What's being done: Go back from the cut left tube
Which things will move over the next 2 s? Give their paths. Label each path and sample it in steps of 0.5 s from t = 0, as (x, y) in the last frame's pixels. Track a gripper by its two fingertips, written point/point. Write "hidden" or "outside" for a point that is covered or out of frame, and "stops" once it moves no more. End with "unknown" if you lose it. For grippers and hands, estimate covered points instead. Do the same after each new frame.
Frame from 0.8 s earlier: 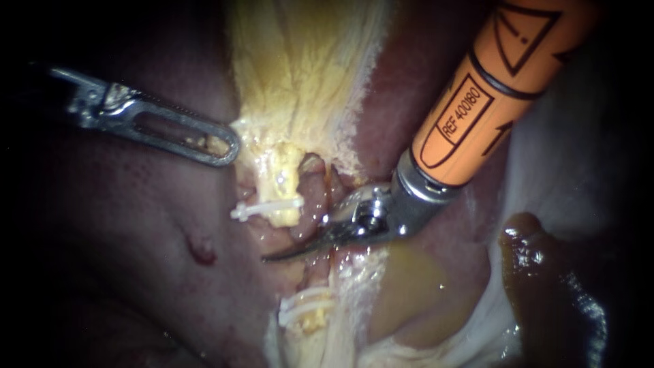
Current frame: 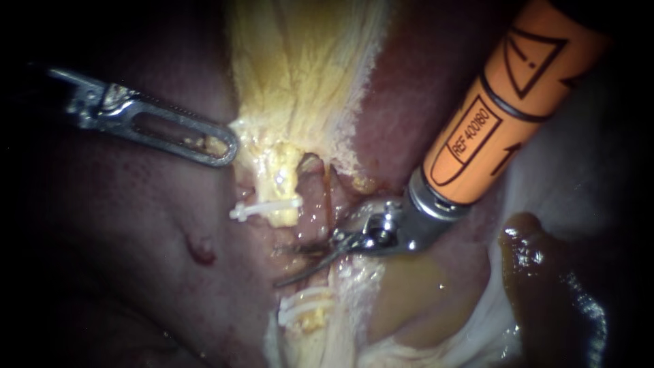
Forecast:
yellow gallbladder with clipped duct: (298, 87) (298, 87) (298, 87) (310, 88) (320, 88)
left gripper (forceps): (236, 147)/(233, 154) (235, 148)/(232, 155) (233, 148)/(230, 155) (265, 155)/(261, 162) (292, 157)/(288, 164)
right gripper (scissors): (274, 252)/(275, 285) (344, 222)/(350, 273) (407, 183)/(413, 241) (415, 180)/(422, 238) (415, 181)/(422, 239)

